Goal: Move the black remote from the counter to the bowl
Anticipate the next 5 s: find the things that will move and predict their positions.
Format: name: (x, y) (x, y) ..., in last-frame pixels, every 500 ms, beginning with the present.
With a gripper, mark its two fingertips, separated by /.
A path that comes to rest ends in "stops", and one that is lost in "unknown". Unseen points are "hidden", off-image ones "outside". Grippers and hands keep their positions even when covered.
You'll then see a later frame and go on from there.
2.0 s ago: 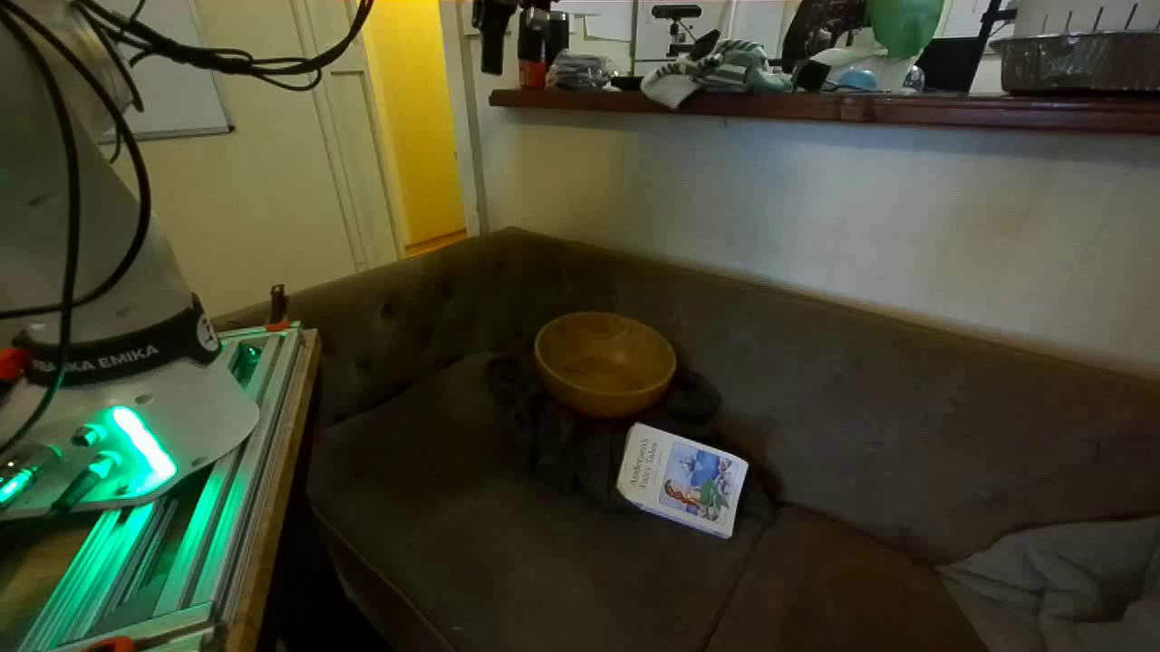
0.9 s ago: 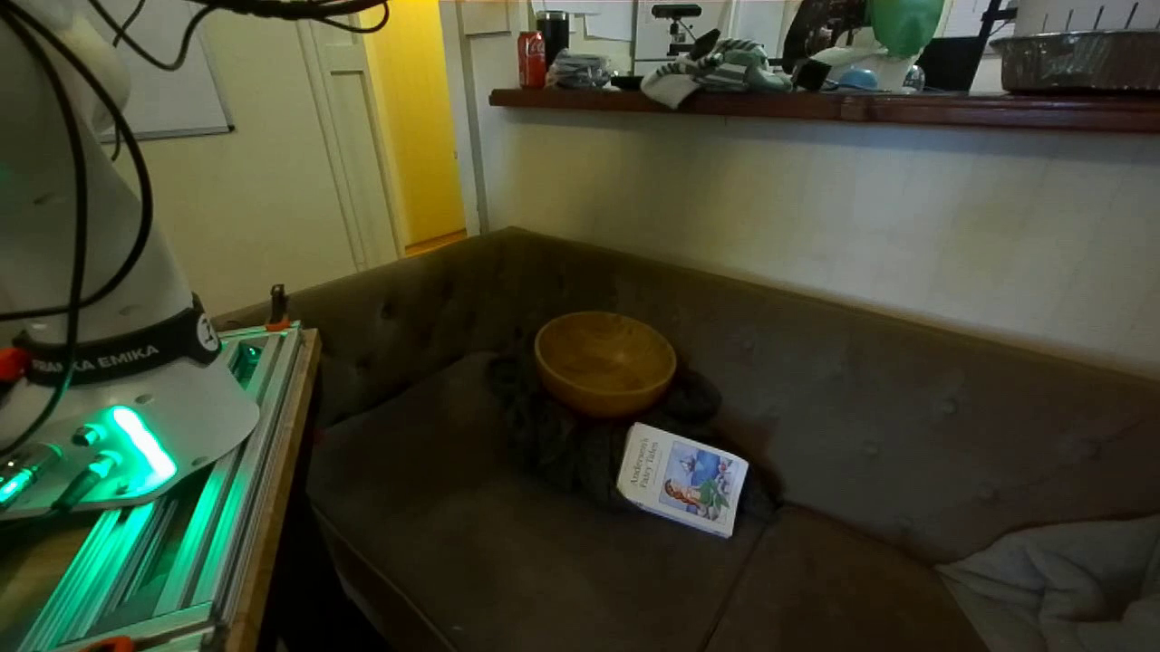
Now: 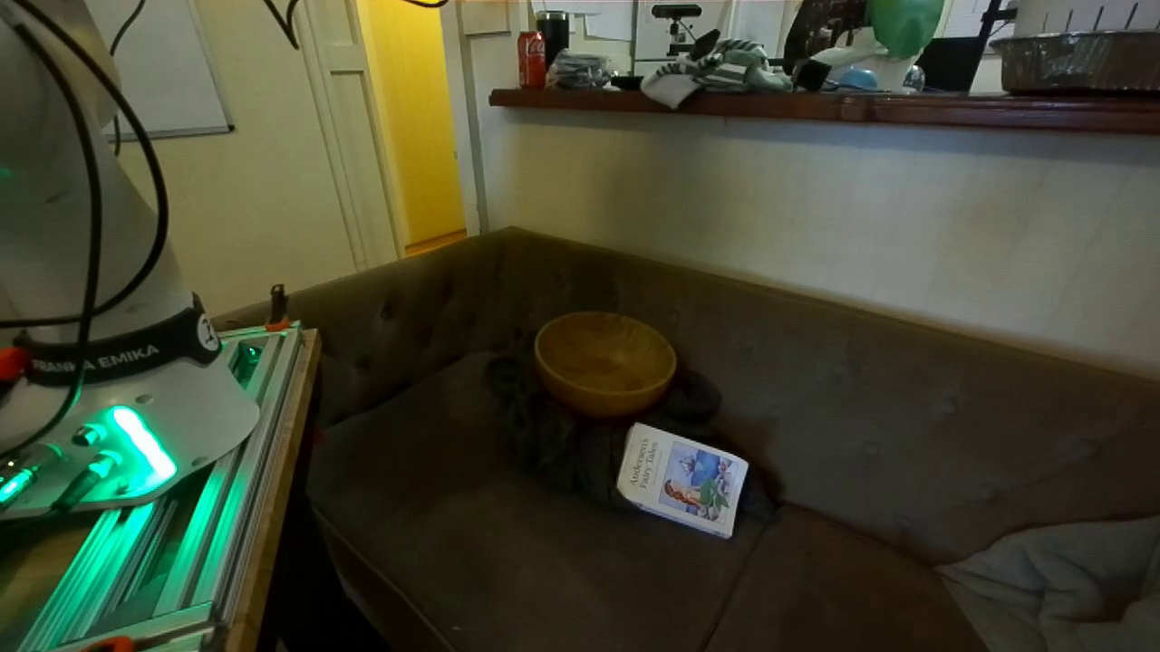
gripper: outside outside outside outside outside outside/(702, 17) (723, 4)/(682, 35) (737, 7)/(696, 41) (734, 24)/(695, 55) (734, 22)/(694, 53) (727, 30)/(694, 54)

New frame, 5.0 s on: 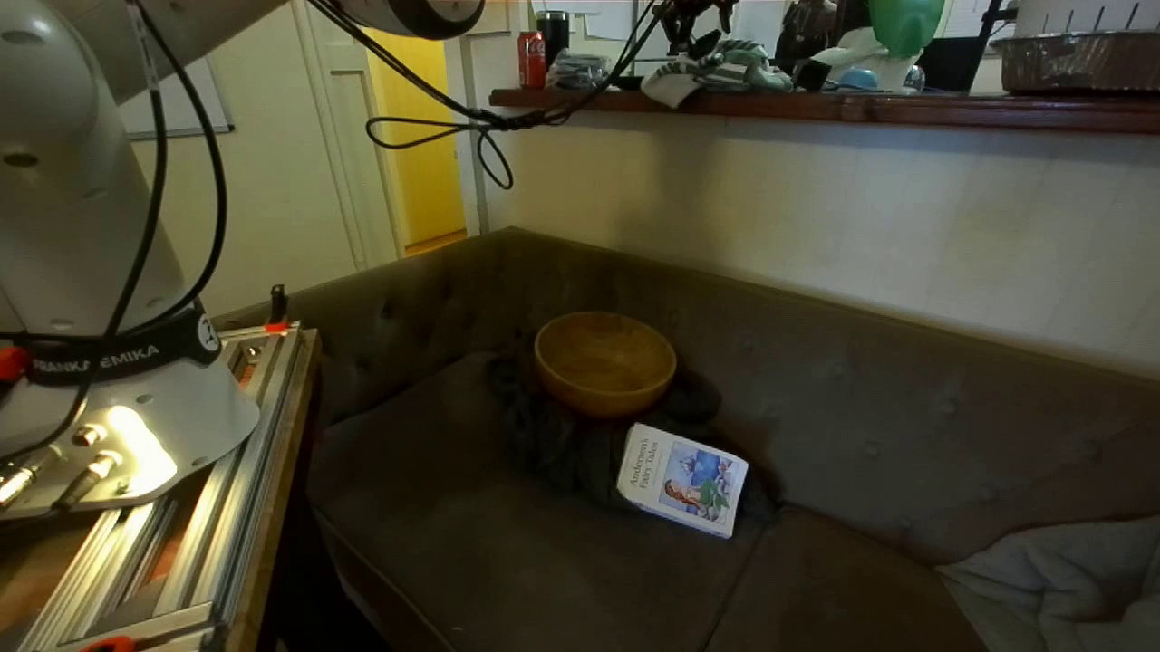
black remote: (701, 47) (705, 47) (705, 47) (705, 45) (697, 31) (688, 15) (678, 3) (667, 5) (663, 13) (660, 20) (657, 28)
gripper: (727, 30)/(694, 54) (720, 38)/(698, 53) (728, 25)/(690, 52) (736, 25)/(695, 52) (728, 43)/(705, 57) outside/(695, 11) outside outside outside (671, 8)/(642, 5) (674, 8)/(645, 5)

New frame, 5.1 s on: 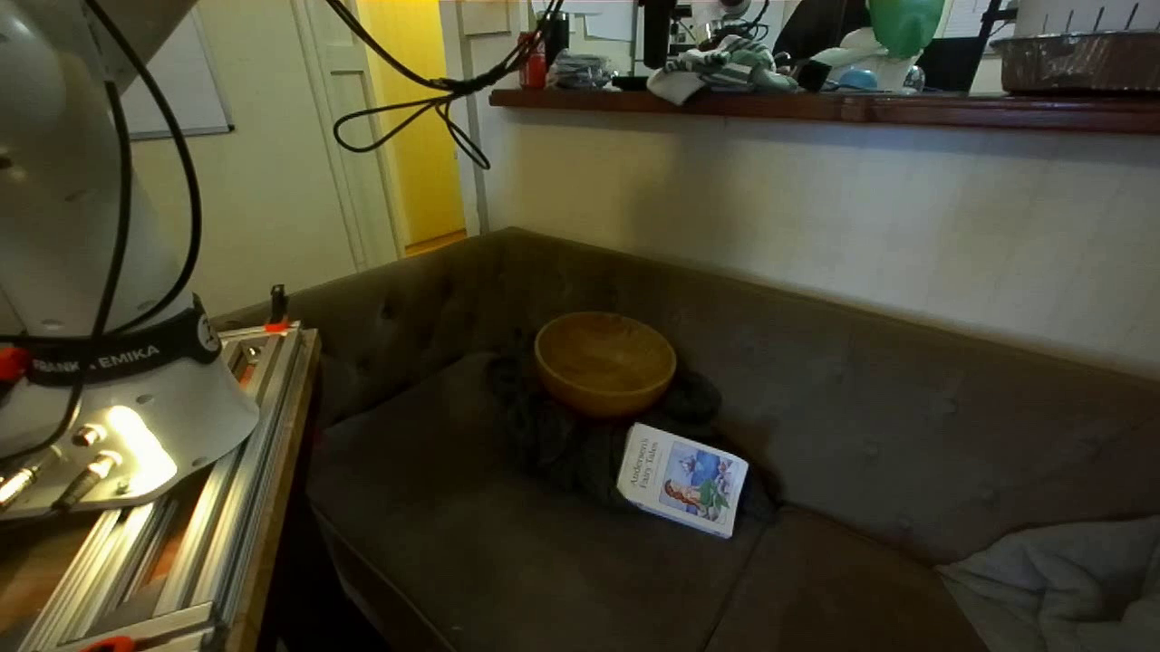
black remote: (656, 29) (639, 65) (641, 104) (678, 158) (694, 219) (711, 280) (717, 303) (712, 306) (708, 309) (691, 321) (645, 379)
gripper: (674, 9)/(645, 6) (654, 39)/(626, 34) (641, 74)/(616, 64) (697, 142)/(676, 131) (703, 219)/(686, 203) (720, 288)/(705, 269) (721, 308)/(705, 289) (715, 303)/(695, 290) (711, 303)/(689, 292) (685, 321)/(665, 310) (640, 338)/(620, 327)

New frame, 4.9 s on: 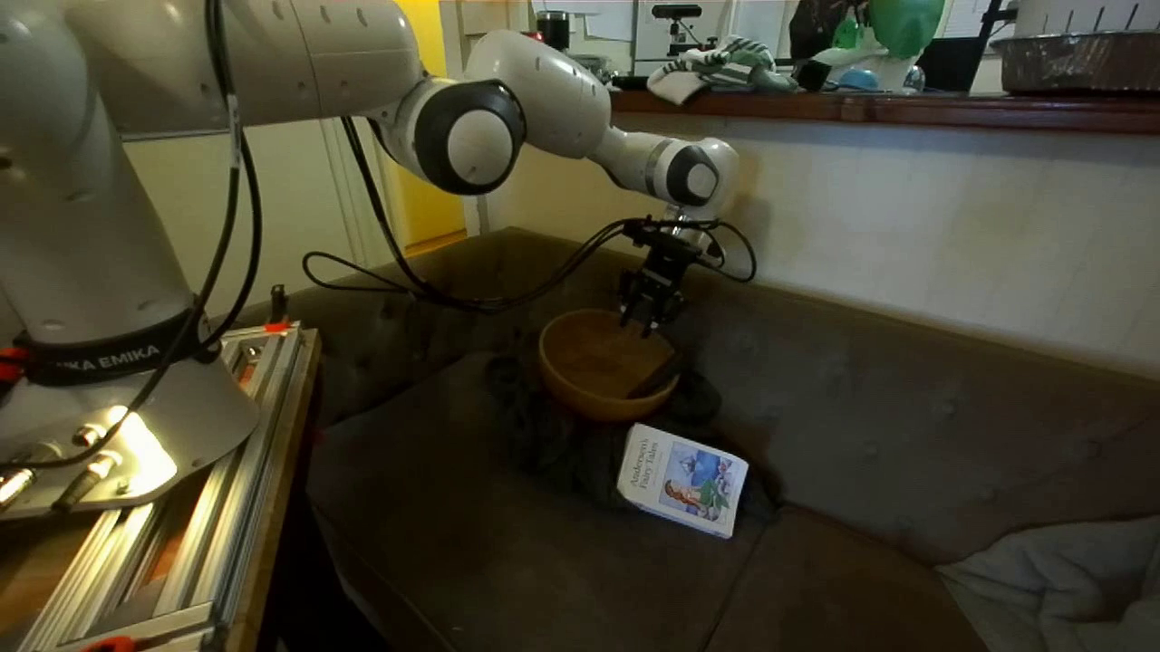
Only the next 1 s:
black remote: (652, 379) (600, 382) (596, 382)
gripper: (645, 338)/(624, 327) (661, 335)/(631, 324) (721, 346)/(682, 330)

